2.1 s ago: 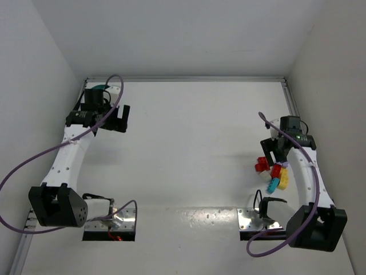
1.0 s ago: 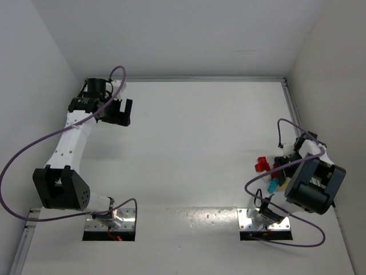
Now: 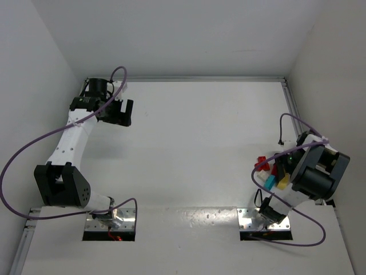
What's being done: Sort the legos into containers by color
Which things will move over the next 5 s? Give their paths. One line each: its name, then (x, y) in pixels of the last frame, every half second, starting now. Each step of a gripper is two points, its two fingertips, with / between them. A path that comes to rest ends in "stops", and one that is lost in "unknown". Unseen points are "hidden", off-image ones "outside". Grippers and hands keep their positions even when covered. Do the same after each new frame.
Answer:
long thin yellow lego plate: (281, 179) (284, 178) (285, 171) (243, 149) (199, 145) (181, 150) (181, 151) (180, 150) (180, 152) (177, 158) (153, 136)
curved yellow lego brick: (284, 180) (286, 179) (287, 172) (246, 150) (202, 145) (184, 150) (184, 151) (184, 151) (184, 150) (188, 148) (192, 145)
robot's left gripper: (111, 119)/(130, 123) (111, 118)/(130, 123) (114, 121)/(132, 126) (129, 125)/(143, 136) (151, 130)/(158, 140) (173, 131)/(176, 140) (172, 136)/(176, 144) (172, 139)/(175, 144) (173, 140)/(174, 143) (171, 146)/(172, 149) (155, 132)/(158, 135)
robot's right gripper: (278, 181)/(290, 181) (281, 183)/(288, 183) (283, 174)/(289, 172) (244, 153)/(246, 150) (198, 140)/(198, 137) (182, 155)/(181, 152) (182, 154)/(181, 152) (183, 154)/(182, 151) (183, 154)/(182, 152) (184, 152)/(184, 149) (191, 150)/(192, 146)

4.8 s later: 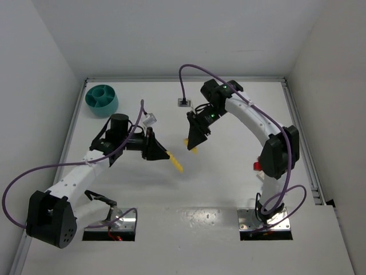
long thin yellow lego plate: (174, 161) (120, 98) (90, 86) (89, 87) (93, 89) hidden (98, 93) stops
curved yellow lego brick: (190, 146) (195, 145) (196, 144) (196, 146) (196, 146) (194, 148) (194, 155) (188, 163) (182, 167) (179, 169) (179, 170)
robot's left gripper: (168, 152)/(169, 155) (116, 85)/(123, 87) (82, 81)/(88, 80) (80, 83)/(86, 81) (84, 85)/(90, 83) (89, 90)/(100, 88) (129, 110)/(136, 117) (163, 143)/(162, 157) (175, 155)/(172, 167) (177, 156)/(175, 167) (177, 158)/(175, 169)
robot's right gripper: (188, 148)/(188, 145) (193, 147)/(195, 144) (193, 146)/(195, 142) (193, 147)/(195, 144) (192, 148)/(195, 145) (191, 149)/(193, 145) (190, 156)/(189, 154) (190, 165)/(188, 164) (178, 168)/(176, 167) (176, 171)/(174, 170) (177, 172)/(174, 171)

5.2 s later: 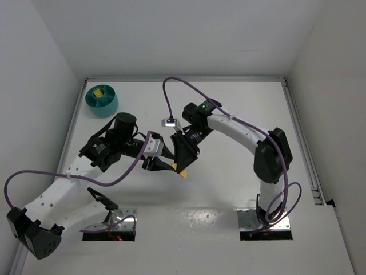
curved yellow lego brick: (179, 170) (180, 170) (177, 171) (159, 152) (112, 91) (94, 86) (97, 92) (98, 93) (99, 93) (99, 93) hidden
robot's left gripper: (177, 160)/(175, 169) (176, 165)/(176, 166) (173, 168)/(173, 169) (155, 150)/(155, 151) (109, 93)/(110, 93) (89, 88)/(90, 89) (92, 89)/(93, 89) (93, 92)/(94, 93) (88, 87)/(103, 94) (89, 70)/(110, 77) (129, 108)/(144, 118)
robot's right gripper: (177, 172)/(174, 171) (177, 171)/(174, 171) (179, 164)/(176, 161) (204, 139)/(210, 132) (205, 134)/(213, 128) (205, 134)/(212, 129) (205, 134)/(212, 129) (205, 134)/(212, 129) (206, 134)/(213, 128) (229, 146)/(245, 132) (256, 156)/(263, 148)

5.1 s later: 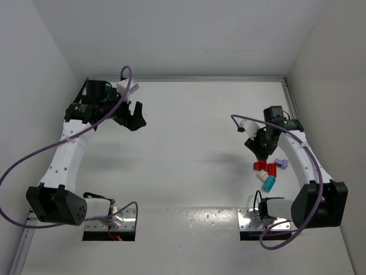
small red lego brick: (262, 160) (262, 160) (262, 160) (262, 160) (258, 158) (255, 156) (253, 155) (253, 155) (253, 156) (253, 156) (239, 151)
curved red lego brick: (261, 166) (261, 166) (261, 166) (261, 166) (258, 165) (256, 163) stops
robot's left gripper: (131, 112)/(145, 123) (134, 115)/(148, 126) (134, 115)/(149, 124) (133, 113)/(148, 121) (133, 112)/(148, 120) (133, 114)/(149, 122) (134, 114)/(150, 121) (134, 113)/(150, 119) (133, 112)/(149, 118) (133, 111)/(149, 118) (139, 120)/(152, 128)
robot's right gripper: (258, 158)/(264, 150) (259, 153)/(264, 145) (256, 158)/(267, 154) (258, 164)/(269, 162) (257, 164)/(267, 164) (253, 159)/(261, 160) (247, 153)/(258, 155) (251, 157)/(262, 158) (249, 154)/(257, 155) (250, 158)/(257, 159) (243, 144)/(248, 144)

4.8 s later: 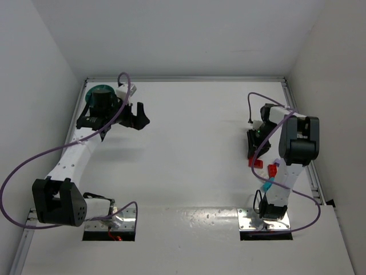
small red lego brick: (253, 157) (218, 141) (198, 135) (191, 136) (187, 136) (183, 135) hidden (105, 100) (90, 102) stops
robot's left gripper: (133, 114)/(149, 121) (149, 125)/(159, 134) (179, 130)/(186, 145) (186, 127)/(192, 144) (189, 132)/(192, 143) (188, 133)/(190, 140) (158, 132)/(163, 137) (106, 98)/(113, 98) (88, 98)/(93, 99) (88, 99)/(93, 101) (89, 96)/(93, 98)
robot's right gripper: (250, 158)/(255, 158) (223, 124)/(225, 123) (197, 134)/(197, 136) (189, 138)/(189, 140) (186, 140)/(186, 143) (185, 137)/(185, 140) (211, 100)/(209, 106) (231, 111)/(248, 105) (234, 115)/(251, 106) (228, 119)/(243, 112) (225, 121)/(238, 115)

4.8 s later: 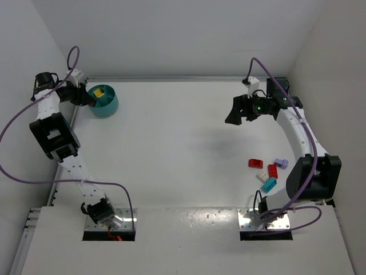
curved red lego brick: (256, 163) (256, 163) (256, 163) (256, 163) (256, 163) (256, 163) (252, 161) (216, 151) (185, 142) (180, 139) (179, 143)
robot's left gripper: (90, 98)/(94, 100) (90, 95)/(94, 97) (84, 91)/(96, 96) (90, 69)/(108, 80) (126, 112)/(136, 123) (126, 110)/(136, 121) (130, 116)/(140, 124) (155, 134)/(162, 135) (171, 136)/(178, 136) (175, 136)/(179, 136) (176, 141)/(178, 140)
robot's right gripper: (226, 120)/(239, 115) (225, 119)/(237, 114) (226, 120)/(240, 115) (244, 147)/(258, 136) (257, 168)/(263, 153) (255, 169)/(258, 159) (254, 164)/(255, 159) (206, 142)/(207, 137) (184, 147)/(185, 141) (179, 143)/(180, 137) (178, 147)/(179, 141)

